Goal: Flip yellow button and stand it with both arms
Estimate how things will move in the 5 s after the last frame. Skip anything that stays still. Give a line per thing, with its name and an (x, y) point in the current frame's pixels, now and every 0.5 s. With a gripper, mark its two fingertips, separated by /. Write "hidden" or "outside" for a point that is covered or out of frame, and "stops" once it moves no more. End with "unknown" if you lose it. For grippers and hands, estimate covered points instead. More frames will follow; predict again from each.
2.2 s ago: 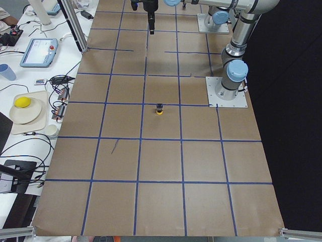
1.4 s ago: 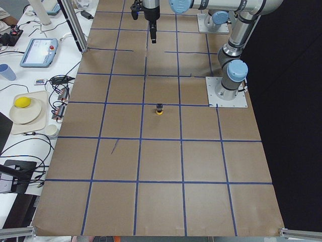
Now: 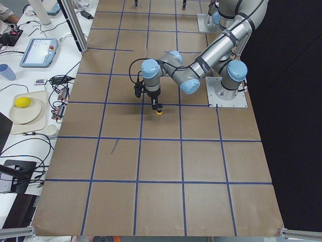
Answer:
yellow button with black body: (159, 109) (159, 109) (159, 109) (159, 106) (158, 95) (158, 77) (157, 60) (155, 40) (152, 18) (155, 8) (157, 1)
robot's left gripper: (157, 109)/(156, 98) (159, 111)/(158, 100) (160, 110)/(159, 104) (159, 107)/(159, 103) (158, 90)/(158, 86) (158, 74)/(158, 69) (158, 57)/(158, 52) (154, 38)/(154, 33) (153, 22)/(153, 17) (154, 13)/(155, 8) (156, 7)/(157, 2)
robot's right gripper: outside outside outside outside outside outside outside outside (153, 2)/(164, 2) (150, 1)/(162, 2) (146, 2)/(159, 3)

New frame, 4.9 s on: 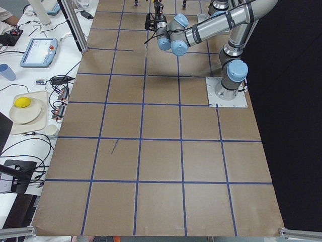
robot's left gripper: (156, 8)/(157, 3) (156, 6)/(157, 1) (156, 6)/(157, 1) (156, 6)/(157, 1) (156, 5)/(157, 1) (156, 7)/outside (157, 6)/outside (158, 4)/outside (153, 23)/(154, 8) (151, 36)/(152, 25) (153, 38)/(155, 28)
robot's right gripper: (147, 2)/(159, 3) (146, 1)/(159, 2) outside/(159, 1) (148, 1)/(158, 2) (150, 1)/(156, 2) (150, 1)/(156, 2) outside outside outside outside outside

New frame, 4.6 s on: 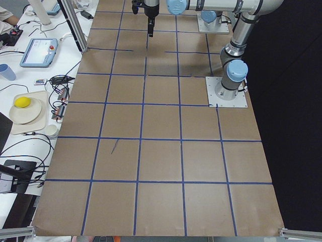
robot's right gripper: outside outside outside (153, 0)/outside (154, 1)/outside (154, 1)/outside (154, 2)/outside (154, 2)/outside (154, 1)/outside outside outside

